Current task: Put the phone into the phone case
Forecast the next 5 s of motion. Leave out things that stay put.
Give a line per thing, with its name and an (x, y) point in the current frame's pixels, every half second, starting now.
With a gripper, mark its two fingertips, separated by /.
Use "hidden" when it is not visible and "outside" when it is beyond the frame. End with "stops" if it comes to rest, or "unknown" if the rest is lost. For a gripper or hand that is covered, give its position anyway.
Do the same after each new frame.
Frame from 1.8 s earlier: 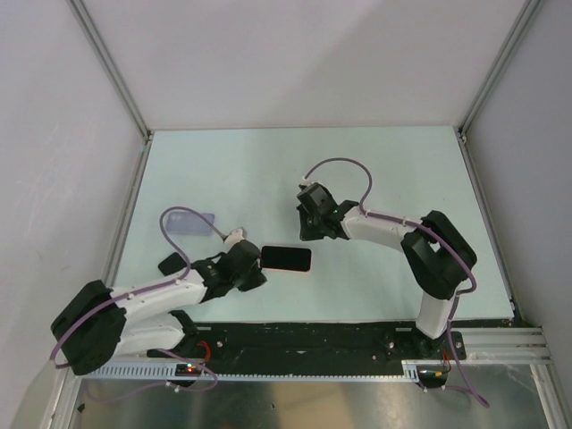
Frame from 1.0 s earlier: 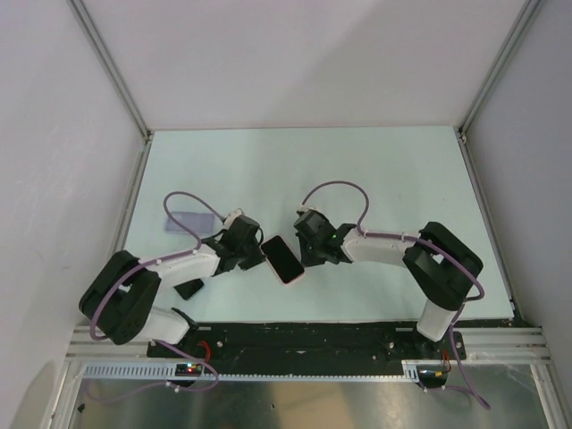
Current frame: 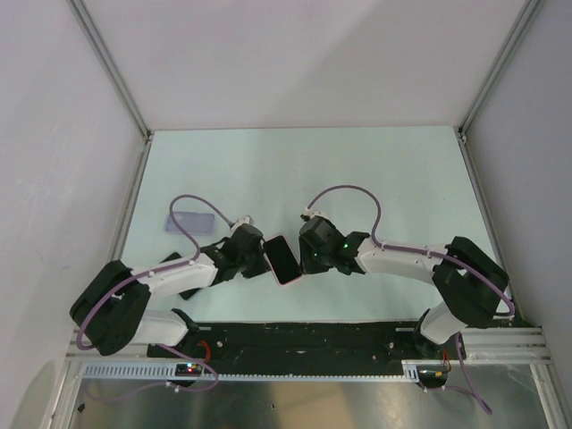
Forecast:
robot's left gripper: (270, 268)/(270, 268) (271, 269)/(271, 269) (271, 270)/(271, 270) (271, 270)/(271, 270) (268, 266)/(268, 266) (249, 252)/(249, 252) (249, 257)/(249, 257) (251, 257)/(251, 257) (253, 256)/(253, 256) (240, 251)/(253, 244) (218, 251)/(242, 235)
robot's right gripper: (300, 269)/(305, 268) (300, 272)/(303, 272) (302, 272)/(302, 272) (286, 271)/(286, 271) (287, 270)/(288, 270) (276, 248)/(277, 248) (279, 236)/(280, 236) (287, 245)/(288, 245) (293, 271)/(296, 270) (285, 268)/(312, 257) (272, 268)/(296, 254)

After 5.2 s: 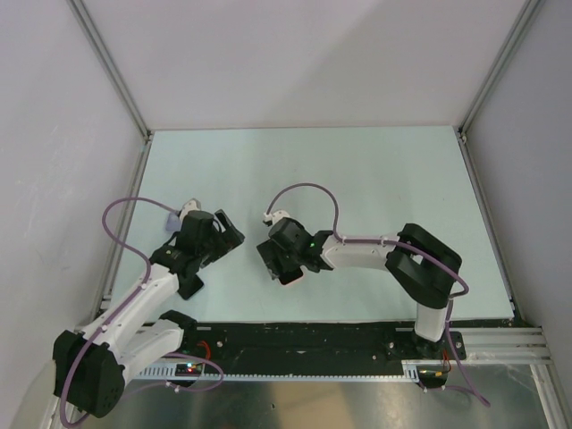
phone in pink case: (283, 262) (304, 244) (325, 227) (334, 218) (334, 214) stops
robot's left gripper: (218, 252)/(241, 236) (218, 252)/(241, 236) (218, 253)/(241, 237) (218, 253)/(242, 237) (215, 259)/(238, 241) (183, 274)/(200, 248) (169, 282)/(187, 256) (170, 286)/(190, 264) (177, 276)/(187, 265) (171, 287)/(189, 264) (170, 284)/(189, 262)
robot's right gripper: (270, 270)/(294, 256) (272, 267)/(294, 255) (306, 233)/(325, 230) (325, 212)/(345, 210) (320, 212)/(347, 209) (320, 196)/(349, 196) (315, 197)/(344, 197) (322, 196)/(350, 198) stops

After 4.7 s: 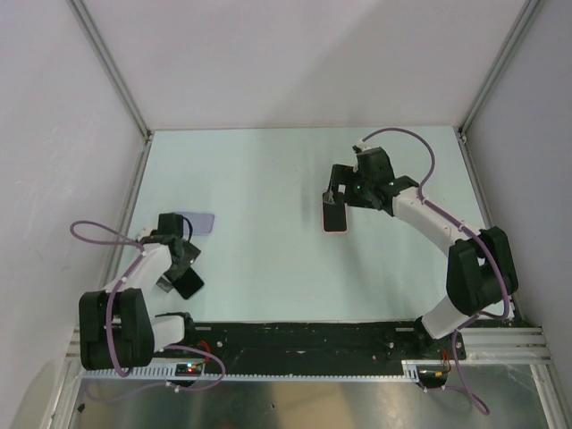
black phone: (181, 276) (182, 274) (184, 273) (213, 270) (266, 261) (293, 257) stops
lavender phone case: (190, 223) (190, 223) (190, 223) (190, 223) (190, 223) (190, 223) hidden hidden hidden (193, 225) (216, 246)
robot's left gripper: (171, 286)/(190, 262) (172, 281)/(188, 263) (175, 278)/(192, 261) (205, 274)/(221, 258) (272, 262)/(291, 250) (278, 257)/(304, 243) (223, 228)/(239, 216) (194, 245)/(203, 235) (191, 239)/(197, 229) (191, 237)/(194, 233) (205, 255)/(205, 255)

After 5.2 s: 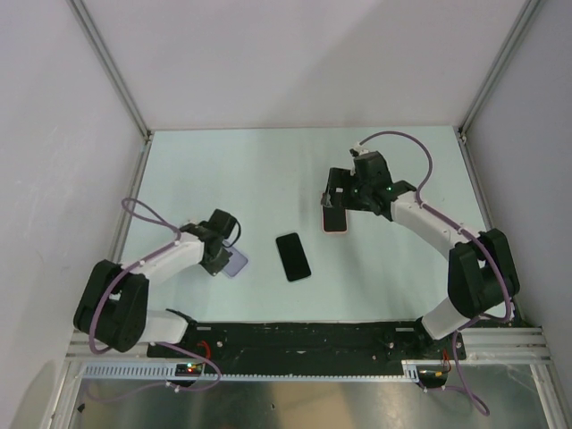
lavender phone case: (226, 256) (243, 259) (249, 260) (249, 260) (250, 260) (250, 261) (254, 264) stops
robot's left gripper: (220, 268)/(220, 268) (242, 275)/(247, 273) (224, 261)/(245, 246) (211, 244)/(229, 229) (214, 240)/(229, 230) (219, 246)/(227, 241) (223, 255)/(230, 249) (223, 246)/(238, 239) (243, 251)/(255, 245) (238, 250)/(248, 242) (222, 271)/(227, 266)
robot's right gripper: (323, 201)/(349, 204) (304, 222)/(332, 219) (289, 250)/(316, 244) (282, 265)/(309, 257) (282, 268)/(308, 257) (285, 267)/(307, 258) (286, 266)/(306, 257) (287, 265)/(307, 256) (289, 263)/(309, 255) (291, 263)/(311, 256) (283, 269)/(302, 259)

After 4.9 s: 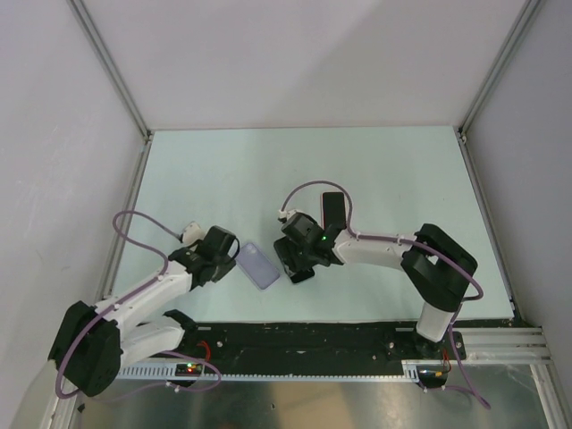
black phone: (296, 259) (285, 264) (285, 264) (285, 264) (285, 264) (285, 264) (280, 261) (276, 256) (273, 254) (270, 256) (268, 258)
lavender phone case: (256, 265) (256, 265) (256, 265) (256, 265) (256, 264) (258, 262) (262, 259) (265, 259) stops
robot's left gripper: (223, 268)/(229, 263) (224, 270)/(228, 267) (227, 268)/(231, 265) (229, 269)/(232, 266) (233, 269)/(236, 266) (238, 265)/(240, 263) (244, 265)/(246, 262) (247, 265)/(250, 263) stops
robot's right gripper: (287, 270)/(307, 260) (275, 259)/(285, 253) (271, 264)/(296, 251) (272, 267)/(296, 256) (273, 266)/(294, 256) (273, 266)/(294, 256) (268, 263)/(290, 253) (262, 255)/(285, 247) (261, 254)/(284, 246) (258, 254)/(281, 246) (254, 256)/(276, 248)

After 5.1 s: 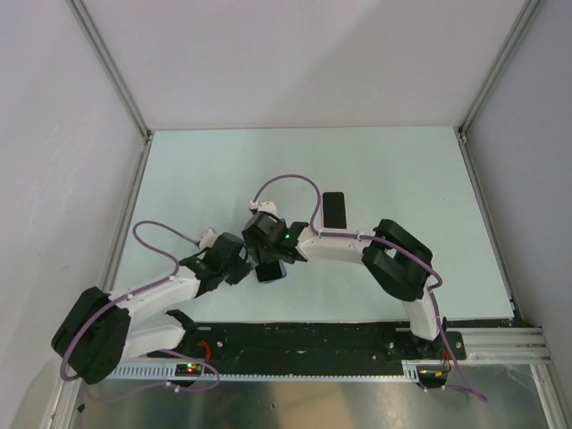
black phone: (267, 258) (269, 259) (270, 259) (273, 259) (276, 258) stops
robot's left gripper: (248, 270)/(251, 267) (246, 270)/(249, 267) (251, 269)/(252, 269) (260, 270)/(260, 270) (264, 269)/(264, 269) (267, 270)/(267, 270) (271, 277)/(271, 277) (273, 277)/(273, 277) (272, 276)/(273, 275) (269, 271)/(272, 269) (271, 271)/(273, 270)
robot's right gripper: (254, 258)/(276, 251) (255, 258)/(280, 248) (269, 247)/(293, 240) (293, 260)/(307, 258) (296, 260)/(303, 259) stops

